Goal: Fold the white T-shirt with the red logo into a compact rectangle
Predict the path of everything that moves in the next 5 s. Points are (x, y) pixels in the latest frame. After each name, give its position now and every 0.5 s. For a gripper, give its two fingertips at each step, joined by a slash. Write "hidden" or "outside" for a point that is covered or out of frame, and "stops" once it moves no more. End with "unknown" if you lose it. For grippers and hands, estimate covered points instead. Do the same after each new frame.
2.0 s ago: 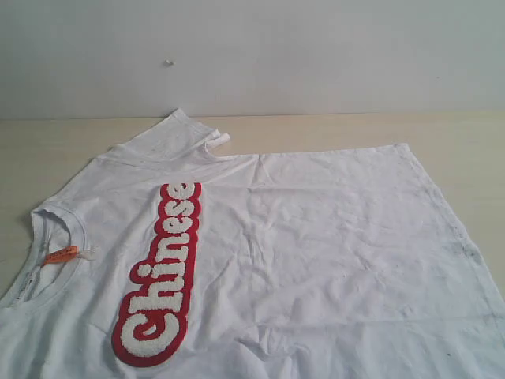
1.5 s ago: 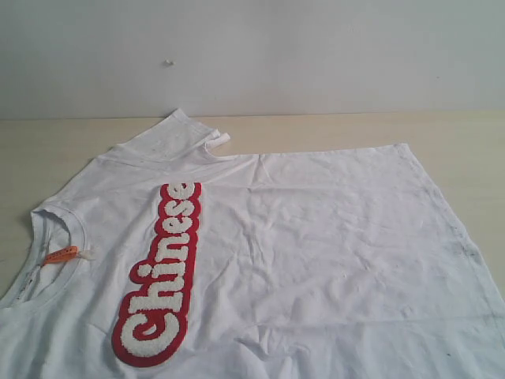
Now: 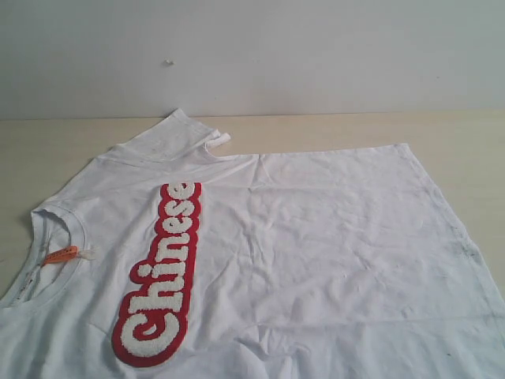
robot's left gripper: outside outside outside (6, 206)/outside (36, 219)/outside (37, 237)/(1, 303) (44, 244)/(8, 309) (45, 247)/(10, 307) (47, 249)/(12, 309) (52, 239)/(20, 302) (46, 250)/(18, 311)

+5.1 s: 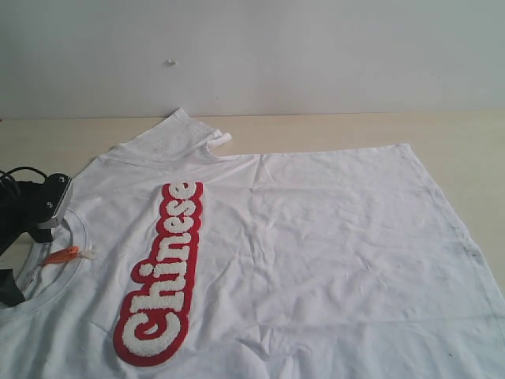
robot's right gripper: outside outside outside (503, 72)/(503, 71) (483, 86)/outside (453, 104)/outside (461, 140)/outside (483, 234)/outside (484, 257)/(503, 188) (478, 253)/(459, 190) (472, 259)/(453, 204)

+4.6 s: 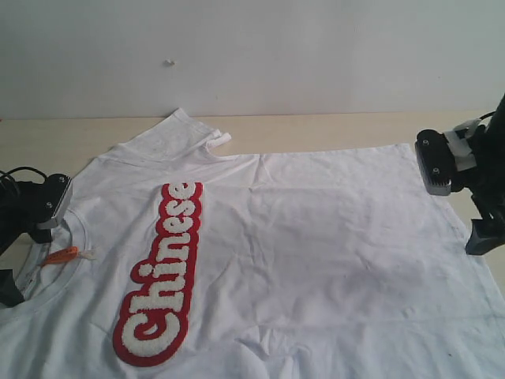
robot's right gripper: (473, 253)/(452, 193) (471, 257)/(451, 202) (464, 255)/(445, 200) (458, 263)/(438, 208) (465, 259)/(441, 207) (473, 260)/(448, 208) (470, 265)/(445, 213) stops

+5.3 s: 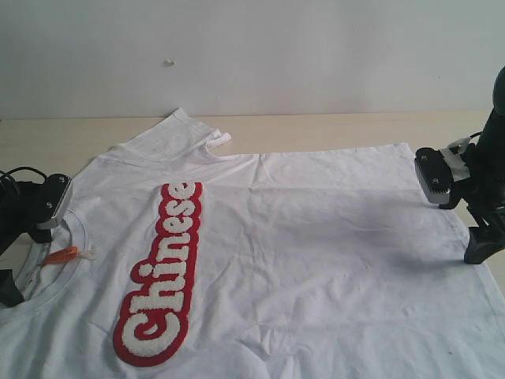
robot's left gripper: (46, 251)/(17, 312) (46, 251)/(17, 312) (46, 251)/(17, 312) (46, 251)/(17, 312) (46, 251)/(17, 312) (46, 251)/(17, 312) (46, 251)/(17, 312) (46, 251)/(17, 312) (47, 256)/(19, 313) (35, 282)/(33, 286) (36, 282)/(34, 286)
robot's right gripper: (471, 264)/(447, 212) (470, 261)/(448, 213) (459, 236)/(457, 233) stops

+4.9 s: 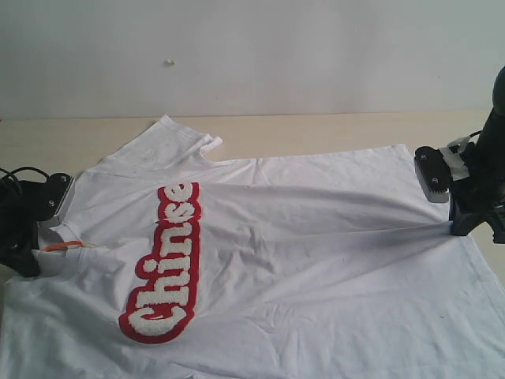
white T-shirt with red logo: (249, 261) (249, 261) (249, 260) (235, 250) (227, 203) (218, 155) (204, 146) (193, 197) (197, 197) (194, 189) (188, 193)
robot's left gripper: (35, 282)/(33, 286) (37, 282)/(35, 286) (37, 282)/(35, 286) (28, 257)/(27, 261) outside outside outside outside (26, 131)/(29, 135) (27, 110)/(40, 124) (32, 154)/(32, 155)
robot's right gripper: (459, 236)/(457, 232) (459, 236)/(457, 232) (457, 235)/(456, 231) (449, 181)/(449, 178) (469, 103)/(470, 98) outside (500, 27)/(502, 23) (460, 138)/(464, 136) (430, 115)/(433, 113) (412, 100)/(431, 89) (395, 99)/(395, 99)

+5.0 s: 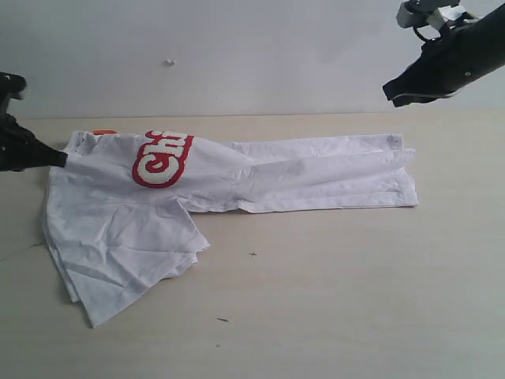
white T-shirt with red logo: (188, 193) (188, 193) (172, 212) (150, 246) (150, 246) (156, 247) (163, 249) (167, 251) (165, 248) (163, 245) (163, 243)
robot's left gripper: (32, 154)/(32, 155) (116, 252)/(116, 252) (88, 306)/(88, 307) (84, 259)/(85, 259) (139, 206)/(140, 206) (155, 167)/(155, 168) (141, 164)/(141, 164) (110, 202)/(111, 202) (62, 218)/(62, 218) (52, 210)/(53, 210) (51, 202)/(52, 203)
robot's right gripper: (395, 99)/(395, 99) (406, 123)/(406, 123) (413, 107)/(413, 107) (397, 177)/(397, 177) (355, 206)/(355, 206) (356, 206)/(356, 206) (393, 251)/(393, 251) (404, 239)/(404, 239) (371, 178)/(371, 178) (356, 172)/(356, 172) (359, 163)/(359, 163)

